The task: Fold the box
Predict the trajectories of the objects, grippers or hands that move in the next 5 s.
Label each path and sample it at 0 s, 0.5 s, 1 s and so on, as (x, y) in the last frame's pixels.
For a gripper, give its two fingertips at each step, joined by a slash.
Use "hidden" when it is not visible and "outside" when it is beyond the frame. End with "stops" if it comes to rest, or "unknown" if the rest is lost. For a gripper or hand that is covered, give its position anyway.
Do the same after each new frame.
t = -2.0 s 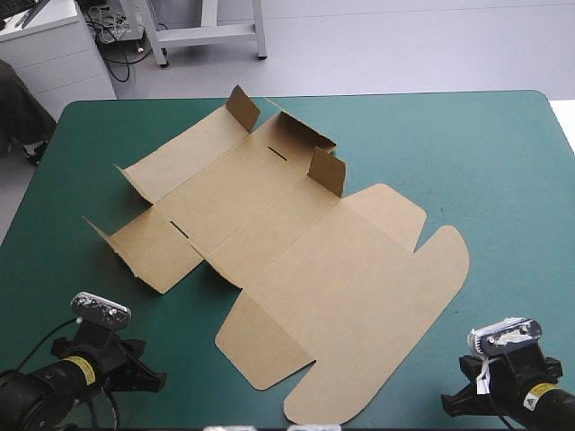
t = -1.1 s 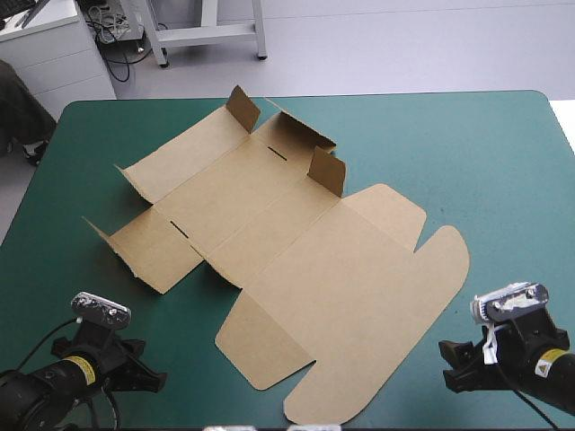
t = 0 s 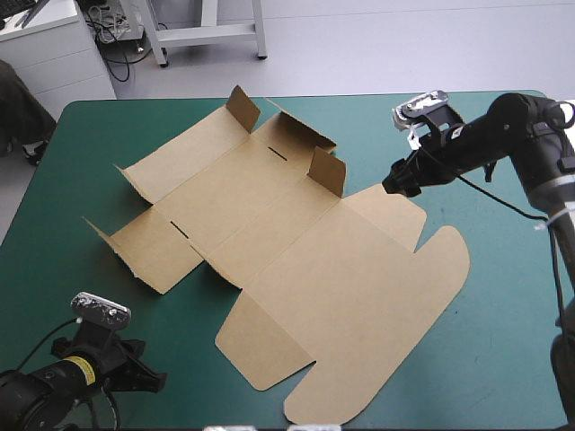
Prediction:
brown cardboard box: (293, 252) (293, 252) (293, 252) (293, 252) (293, 252) (297, 251) (307, 248) (294, 253) (281, 258) (282, 257) (280, 261)
left gripper: (136, 343)/(142, 345) (136, 343)/(142, 345) (136, 343)/(142, 345) (136, 343)/(142, 345) (136, 343)/(142, 345) (136, 343)/(142, 345) (136, 343)/(142, 345) (137, 344)/(143, 346) (138, 345)/(145, 347) (134, 332)/(140, 334) (119, 326)/(125, 328)
right gripper: (409, 195)/(399, 164) (368, 182)/(364, 157) (340, 178)/(345, 157) (325, 181)/(336, 162) (322, 182)/(331, 169) (323, 175)/(327, 170) (323, 167)/(325, 163) (301, 168)/(303, 163) (279, 169)/(280, 163) (278, 168)/(279, 163) (274, 172)/(275, 167)

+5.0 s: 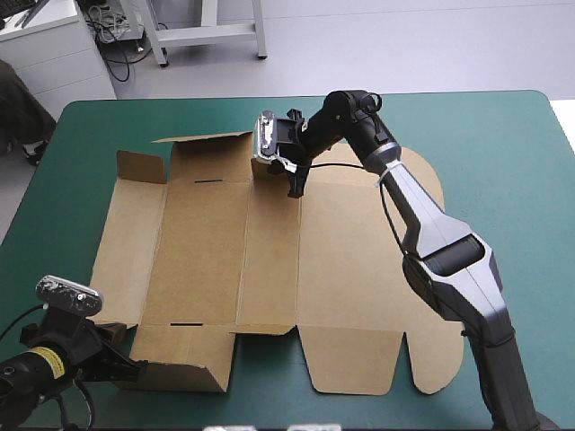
brown cardboard box: (279, 261) (283, 272) stops
left gripper: (118, 326)/(124, 328) (116, 324)/(122, 326) (113, 322)/(119, 324) (108, 318)/(115, 320) (110, 315)/(116, 316) (111, 310)/(117, 312) (132, 282)/(136, 286) (153, 254)/(155, 259) (144, 223)/(144, 229) (75, 208)/(73, 216) (100, 243)/(74, 271)
right gripper: (274, 172)/(275, 167) (272, 180)/(280, 167) (311, 137)/(320, 119) (368, 121)/(375, 105) (427, 178)/(435, 162) (459, 250)/(469, 234) (472, 283)/(481, 269) (484, 316)/(493, 305) (493, 340)/(502, 330) stops

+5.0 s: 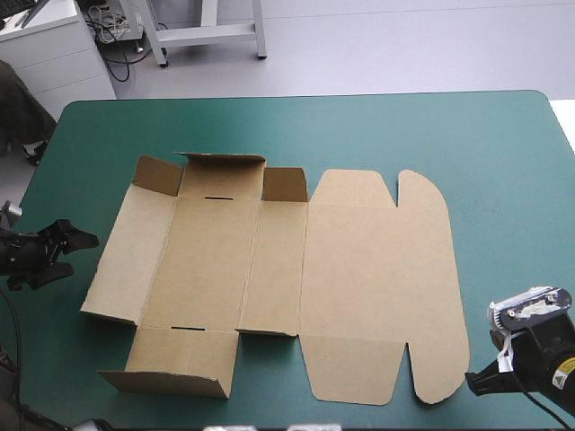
brown cardboard box: (284, 274) (284, 274) (284, 274) (284, 274) (285, 274) (288, 274) (292, 270) (319, 239) (340, 253) (342, 273) (337, 274)
left gripper: (98, 242)/(73, 270) (119, 262)/(93, 283) (133, 271)/(106, 287) (142, 270)/(119, 281) (150, 270)/(140, 275) (148, 270)/(143, 274) (151, 266)/(145, 269) (185, 204)/(180, 208) (247, 166)/(244, 167) (286, 154)/(284, 150) (290, 153)/(288, 145)

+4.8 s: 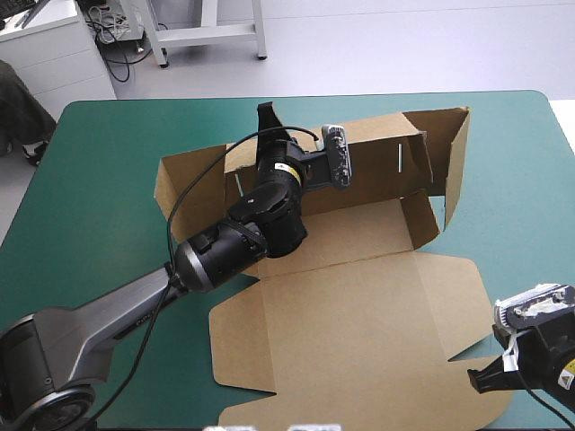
brown cardboard box: (337, 271) (338, 281) (337, 290) (330, 300) (328, 304) stops
left gripper: (289, 150)/(287, 142) (290, 162)/(289, 154) (290, 173)/(289, 166) (287, 186)/(286, 178) (286, 191)/(285, 183) (287, 191)/(286, 184) (287, 192)/(286, 185) (289, 188)/(288, 181) stops
right gripper: (494, 330)/(503, 322) (494, 330)/(503, 322) (494, 329)/(503, 321) (496, 325)/(504, 317) (495, 310)/(500, 291) (494, 289)/(492, 252) (462, 211)/(459, 174) (441, 168)/(441, 135) (432, 169)/(436, 140) (431, 197)/(433, 168) (433, 234)/(430, 204)

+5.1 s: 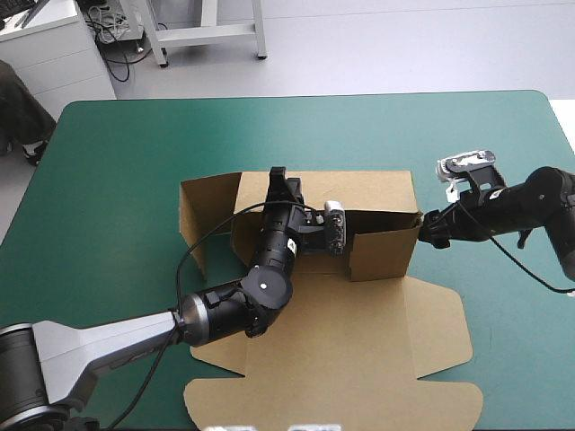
brown cardboard box: (327, 307) (327, 307) (326, 307) (325, 307) (325, 306) (340, 300) (368, 288) (381, 282) (381, 282) (379, 284) (374, 288)
left gripper: (292, 189)/(291, 182) (292, 189)/(291, 182) (291, 190)/(290, 183) (289, 190)/(289, 183) (292, 190)/(291, 183) (298, 197)/(298, 181) (308, 210)/(308, 176) (300, 209)/(290, 164) (237, 171)/(208, 138) (162, 162)/(133, 149) (121, 214)/(106, 208)
right gripper: (433, 245)/(429, 215) (433, 256)/(426, 223) (417, 254)/(406, 224) (401, 245)/(387, 224) (398, 233)/(398, 221) (405, 222)/(412, 214) (422, 211)/(429, 204) (429, 206)/(437, 199) (429, 206)/(437, 199) (428, 204)/(436, 198) (426, 201)/(436, 195)

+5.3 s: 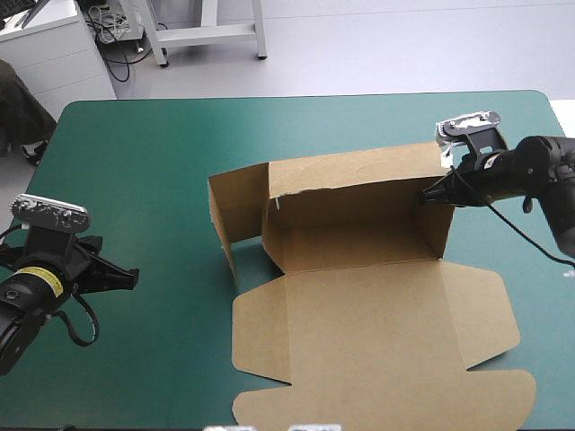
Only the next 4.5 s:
brown cardboard box: (371, 289) (365, 291) (361, 279) (351, 290) (350, 290) (350, 290) (350, 290) (352, 290) (360, 291) (373, 264)
right gripper: (425, 199)/(436, 193) (418, 188)/(430, 184) (405, 157)/(415, 153) (402, 166)/(409, 143) (426, 146)/(425, 114) (423, 159)/(422, 128) (413, 180)/(414, 152) (405, 198)/(409, 175) (412, 199)/(420, 191) (423, 161)/(433, 155)

